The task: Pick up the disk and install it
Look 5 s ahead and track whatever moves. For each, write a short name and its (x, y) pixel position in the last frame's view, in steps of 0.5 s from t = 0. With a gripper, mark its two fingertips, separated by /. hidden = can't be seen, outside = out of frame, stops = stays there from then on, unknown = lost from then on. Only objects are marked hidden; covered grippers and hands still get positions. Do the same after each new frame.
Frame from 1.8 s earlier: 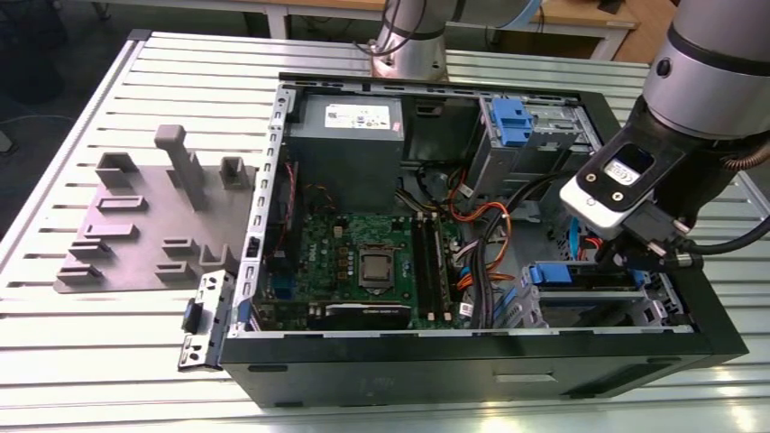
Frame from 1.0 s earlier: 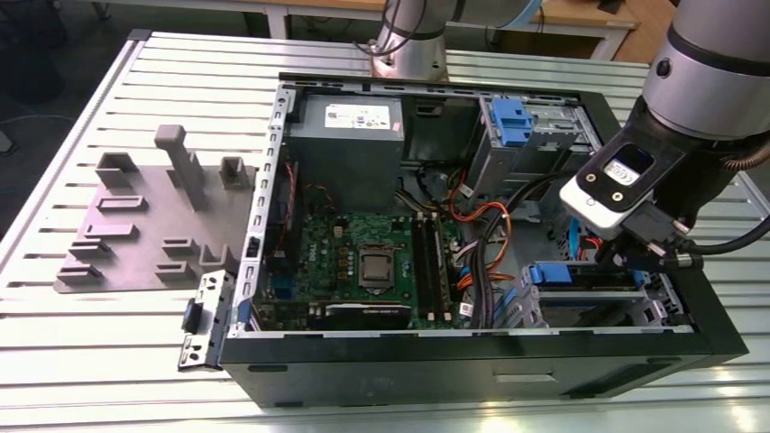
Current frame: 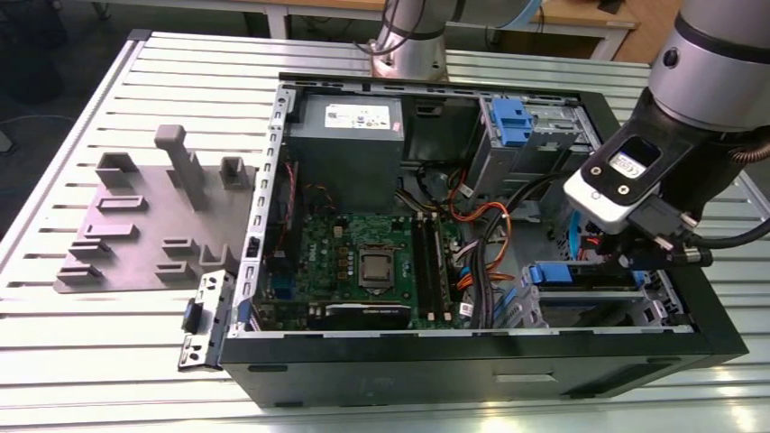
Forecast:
gripper: (619, 271)/(610, 254) (620, 270)/(611, 253) (617, 264)/(614, 259) (615, 262)/(615, 261) (615, 262)/(615, 261) (615, 262)/(615, 261) (615, 261)/(615, 261) (611, 261)/(610, 261) (614, 256)/(614, 255) (621, 248)/(621, 248) (623, 244)/(623, 243)

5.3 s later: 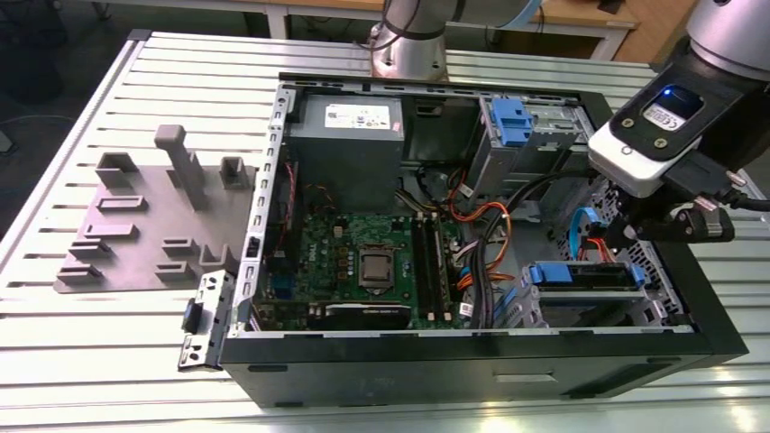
gripper: (620, 243)/(620, 242) (616, 240)/(616, 239) (612, 233)/(611, 233) (609, 229)/(608, 229) (609, 229)/(609, 229) (611, 232)/(608, 226) (612, 233)/(605, 221) (610, 237)/(601, 219) (606, 240)/(597, 222) (604, 242)/(594, 224) (601, 239)/(595, 229)

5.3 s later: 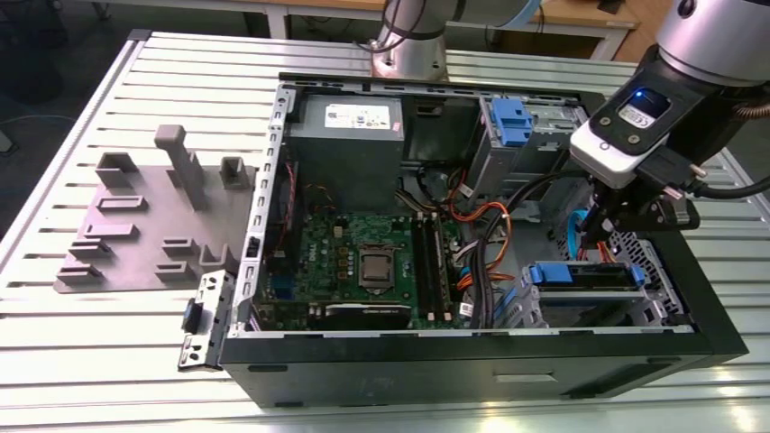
gripper: (599, 237)/(596, 232) (598, 237)/(596, 232) (600, 241)/(597, 236) (602, 247)/(599, 242) (601, 248)/(598, 243) (602, 252)/(599, 247) (602, 255)/(599, 250) (602, 259)/(600, 254) stops

